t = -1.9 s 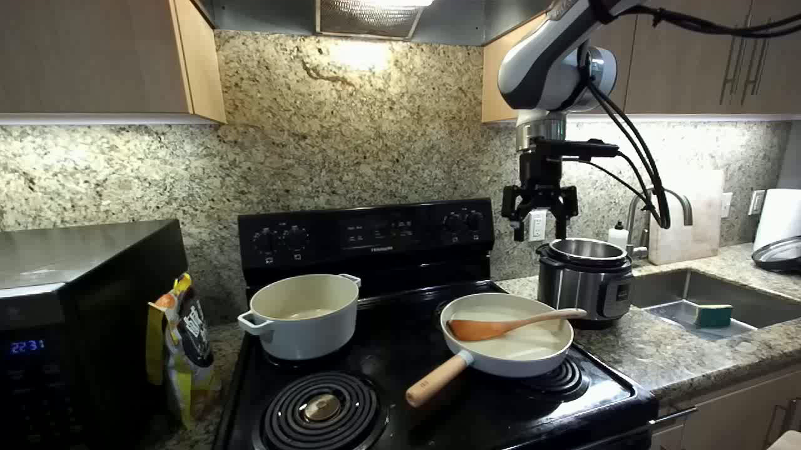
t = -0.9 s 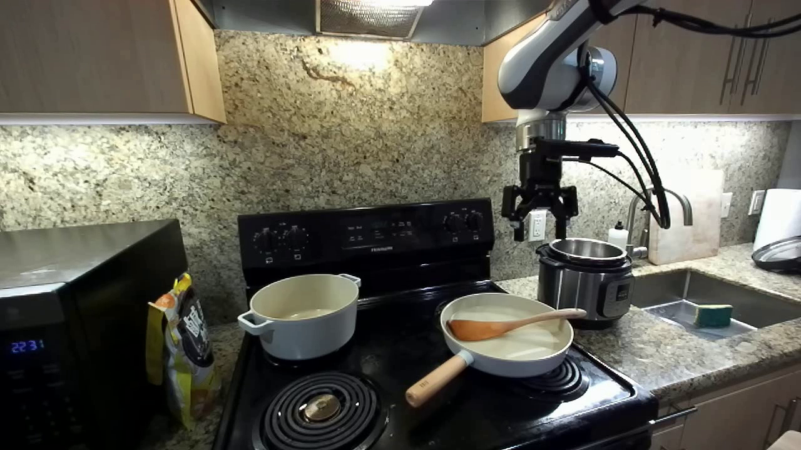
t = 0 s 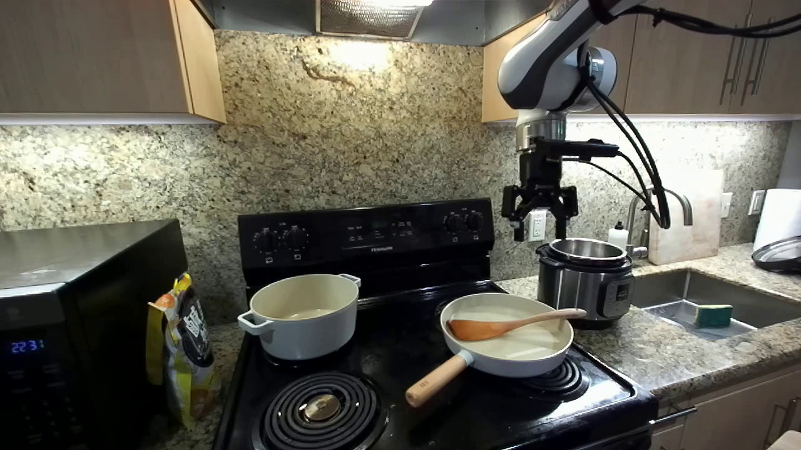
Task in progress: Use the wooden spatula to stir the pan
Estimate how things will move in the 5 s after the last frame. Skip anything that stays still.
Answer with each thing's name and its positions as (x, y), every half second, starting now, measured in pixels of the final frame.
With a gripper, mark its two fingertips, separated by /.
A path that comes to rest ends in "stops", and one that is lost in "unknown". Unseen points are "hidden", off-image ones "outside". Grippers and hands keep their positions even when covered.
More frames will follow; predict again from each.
gripper: (560, 240)/(521, 242) (560, 240)/(521, 242) (560, 240)/(521, 242) (561, 239)/(522, 241) (565, 236)/(525, 238) (565, 236)/(525, 238) (588, 226)/(548, 226) (598, 267)/(560, 267) (596, 279)/(560, 280) stops

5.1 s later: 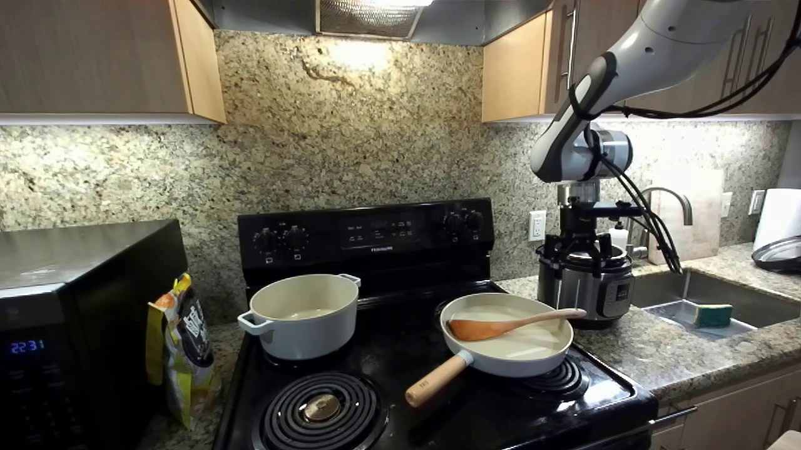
gripper: (596, 278)/(560, 280) (595, 276)/(560, 278) (598, 276)/(564, 281) (605, 274)/(573, 282) (620, 271)/(591, 284) (623, 265)/(602, 284) (617, 265)/(602, 286) (606, 264)/(596, 287) (602, 260)/(599, 284) (594, 257)/(595, 281) (584, 260)/(583, 283)

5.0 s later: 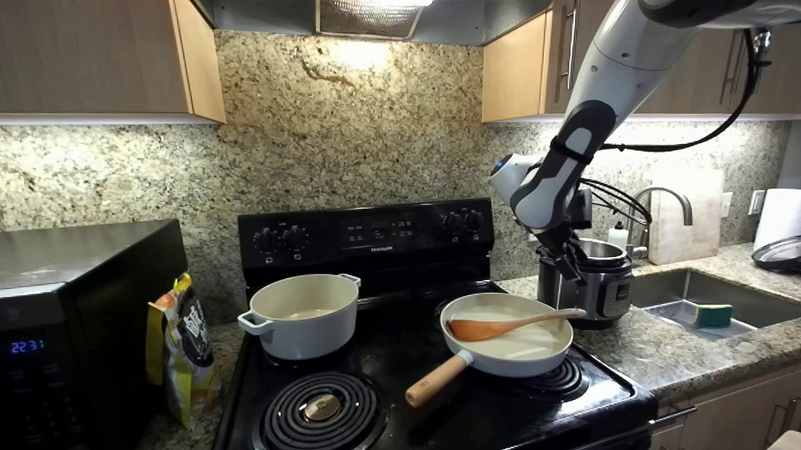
gripper: (584, 260)/(583, 283) (584, 260)/(583, 283) (584, 260)/(583, 283) (585, 260)/(584, 284) (583, 261)/(583, 285) (580, 260)/(579, 284) (575, 261)/(575, 284) (564, 268)/(567, 291) (562, 264)/(566, 288) (563, 261)/(568, 284) (557, 275)/(564, 300)

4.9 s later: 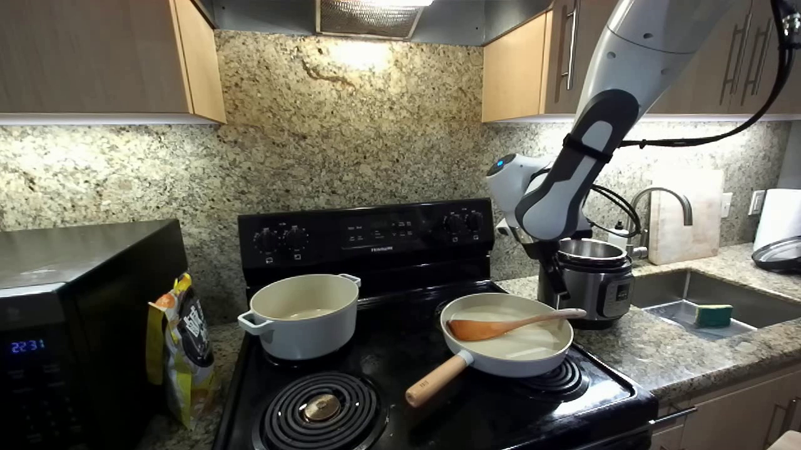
gripper: (559, 273)/(566, 297) (555, 280)/(563, 305) (558, 287)/(567, 312) (562, 298)/(571, 323) (562, 300)/(572, 324) (563, 299)/(573, 323) (568, 304)/(577, 328) (576, 310)/(585, 334) (578, 315)/(584, 330) (581, 321)/(583, 325) (583, 321)/(583, 322)

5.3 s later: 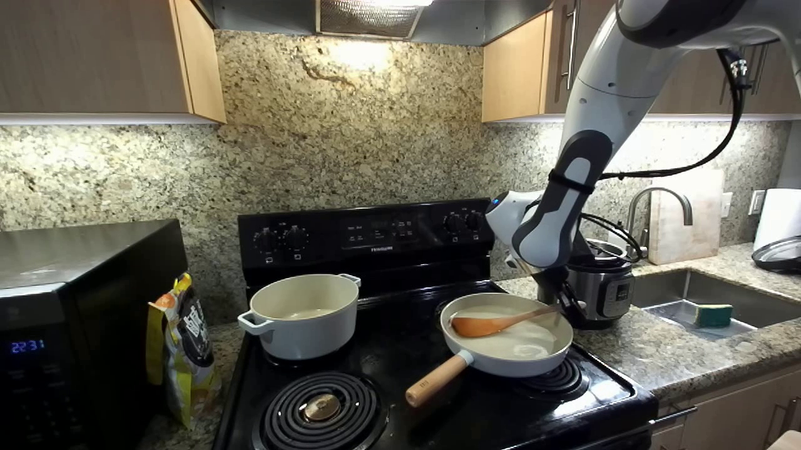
gripper: (583, 316)/(584, 318) (583, 312)/(584, 314) (590, 305)/(591, 306) (598, 299)/(598, 300) (592, 289)/(593, 290) (579, 289)/(579, 290) (579, 299)/(580, 300) (593, 313)/(593, 315) (611, 313)/(612, 314) (621, 307)/(621, 308) (620, 306)/(620, 308)

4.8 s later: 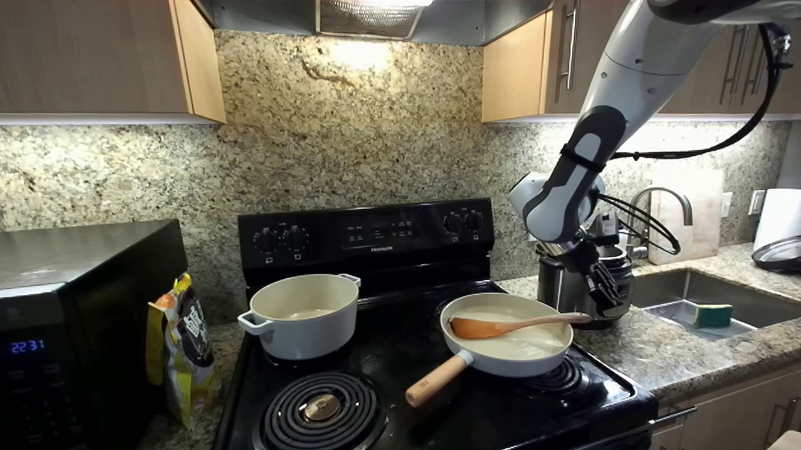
gripper: (620, 306)/(620, 308) (620, 306)/(620, 308) (618, 306)/(618, 307) (613, 301)/(613, 303) (611, 299)/(611, 301) (610, 294)/(610, 305) stops

